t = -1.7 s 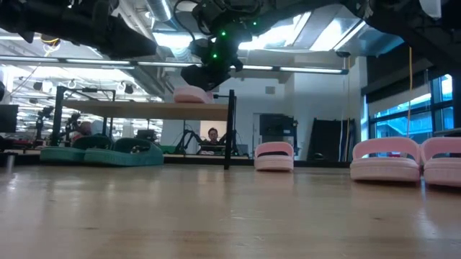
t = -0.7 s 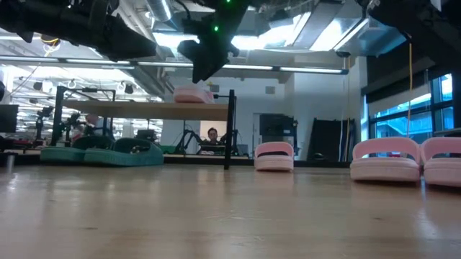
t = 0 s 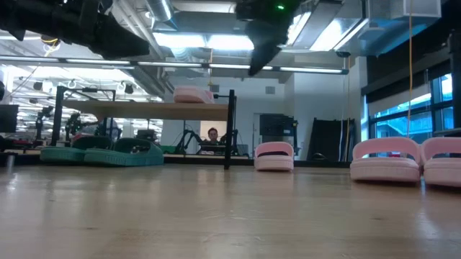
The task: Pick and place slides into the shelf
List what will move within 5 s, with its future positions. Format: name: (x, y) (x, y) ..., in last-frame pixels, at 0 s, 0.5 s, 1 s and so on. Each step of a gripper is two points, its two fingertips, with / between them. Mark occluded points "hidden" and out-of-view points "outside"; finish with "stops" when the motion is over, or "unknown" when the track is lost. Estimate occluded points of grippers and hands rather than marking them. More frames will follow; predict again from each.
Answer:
pink slide sandal: (274, 157) (274, 157) (274, 157) (274, 157) (278, 155) (255, 88) (203, 38) (169, 44) (159, 65) (160, 84) (157, 91)
robot's left gripper: (149, 52)/(149, 47) (148, 48)/(148, 43) (148, 49)/(148, 43) (147, 51)/(147, 46) (147, 53)/(147, 47) (146, 56)/(145, 51) (140, 40)/(139, 33) stops
robot's right gripper: (250, 76)/(253, 75) (267, 129)/(270, 124) (273, 147)/(274, 140) (276, 147)/(277, 142) (277, 146)/(277, 146) (277, 84)/(277, 84) (210, 15)/(210, 15) (173, 34)/(173, 34) (178, 55)/(178, 55) (170, 75)/(170, 75) (171, 77)/(173, 76)

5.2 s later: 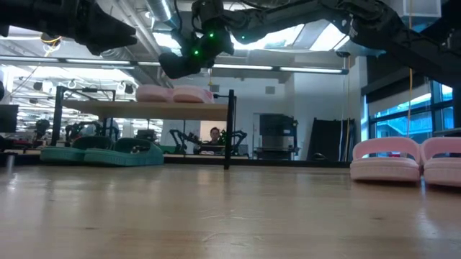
pink slide sandal: (386, 160) (386, 160) (386, 160) (386, 160) (386, 160) (386, 160) (386, 160) (386, 160) (386, 160) (385, 160) (354, 128)
robot's left gripper: (137, 42)/(136, 34) (137, 43)/(136, 35) (137, 42)/(136, 35) (136, 49)/(135, 43) (136, 48)/(135, 43) (135, 51)/(134, 45) stops
robot's right gripper: (170, 76)/(173, 75) (170, 69)/(173, 68) (192, 52)/(193, 51) (242, 45)/(243, 44) (297, 59)/(299, 58) (401, 93)/(404, 92) (435, 110)/(440, 108) (414, 113)/(423, 108) (413, 154)/(419, 144) (404, 159)/(407, 155) (363, 138)/(363, 137)

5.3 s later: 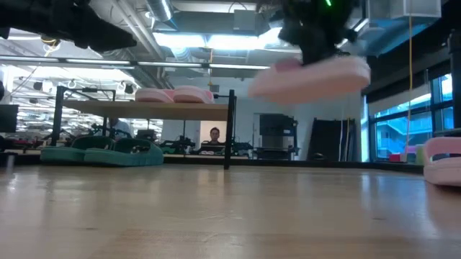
pink slide sandal: (310, 81) (249, 67) (203, 114) (183, 139) (185, 152) (187, 158) (187, 158) (187, 158) (184, 159) (173, 160) (158, 162)
robot's left gripper: (137, 44)/(133, 40) (138, 63)/(135, 62) (139, 67)/(132, 65) (138, 67)/(131, 65) (138, 67)/(131, 66) (137, 61)/(127, 58) (153, 40)/(135, 31) (190, 76)/(188, 73) (204, 116)/(208, 115) (186, 149)/(191, 149) (163, 167)/(155, 169)
robot's right gripper: (303, 82)/(303, 82) (245, 68)/(246, 68) (207, 116)/(208, 116) (188, 137)/(189, 137) (186, 139)/(194, 139) (200, 134)/(213, 135) (227, 87)/(238, 91) (251, 102)/(260, 103) stops

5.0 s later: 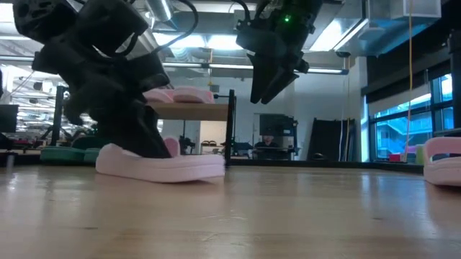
pink slide sandal: (158, 162) (143, 163) (113, 160) (104, 157) (104, 157) (104, 157) (128, 156) (152, 155) (171, 155) (176, 155) (184, 154)
robot's left gripper: (163, 167)/(155, 169) (138, 173)/(110, 177) (124, 167)/(84, 167) (141, 134)/(116, 135) (78, 91)/(40, 75) outside (7, 180)/outside (115, 167)/(93, 169) (155, 165)/(145, 168) (159, 166)/(151, 168) (166, 159)/(165, 164)
robot's right gripper: (253, 103)/(262, 104) (253, 103)/(262, 104) (253, 103)/(262, 104) (253, 103)/(262, 104) (253, 103)/(262, 104) (249, 101)/(258, 102) (248, 101)/(257, 102) (247, 101)/(257, 102) (236, 121)/(245, 120) (210, 147)/(220, 145) (211, 149)/(221, 147)

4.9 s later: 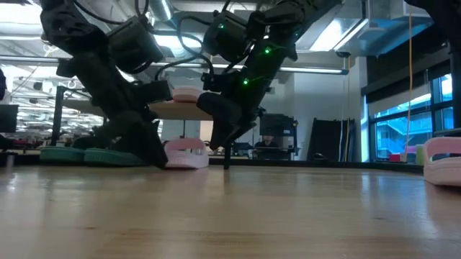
pink slide sandal: (184, 154) (184, 154) (184, 154) (184, 154) (184, 154) (184, 154) (184, 154) (183, 154) (179, 154) (174, 155) (172, 155)
pink slide sandal: (450, 162) (450, 162) (450, 162) (450, 162) (447, 159) (430, 144) (413, 129) (385, 119) (314, 134) (243, 148) (210, 155)
robot's left gripper: (166, 161)/(163, 165) (165, 156)/(162, 159) (163, 81)/(157, 77) (136, 58)/(128, 52) (134, 62)/(126, 56) (136, 65)/(131, 60) (136, 67)/(130, 63) (136, 68)/(130, 63) (136, 68)/(130, 63) (134, 74)/(128, 69) (133, 75)/(127, 71)
robot's right gripper: (211, 149)/(221, 147) (220, 141)/(229, 139) (288, 109)/(294, 106) (366, 88)/(375, 83) (432, 126)/(448, 115) outside outside (355, 124)/(355, 124) (252, 143)/(252, 143) (209, 156)/(209, 155) (208, 158)/(211, 156)

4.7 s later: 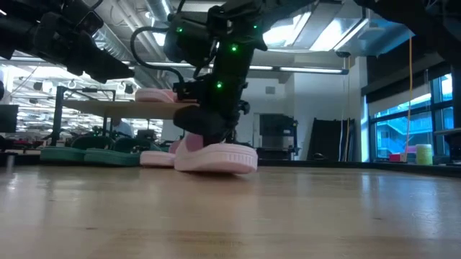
pink slide sandal: (214, 154) (207, 155) (201, 156) (201, 156) (200, 156) (197, 157) (191, 156) stops
robot's left gripper: (133, 75)/(128, 70) (133, 76)/(127, 71) (133, 76)/(127, 72) (130, 83)/(124, 78) (128, 81)/(121, 77) (128, 82)/(121, 77) (128, 82)/(121, 77) (129, 82)/(122, 78) (132, 87)/(130, 86) (136, 105)/(131, 110) (141, 118)/(136, 125)
robot's right gripper: (207, 156)/(207, 156) (208, 156)/(212, 153) (201, 135)/(210, 130) (203, 106)/(208, 110) (207, 129)/(209, 146) (194, 166)/(197, 176) (175, 160)/(181, 168) (159, 150)/(166, 159) (161, 123)/(165, 135) (182, 87)/(184, 97) (190, 98)/(192, 105)

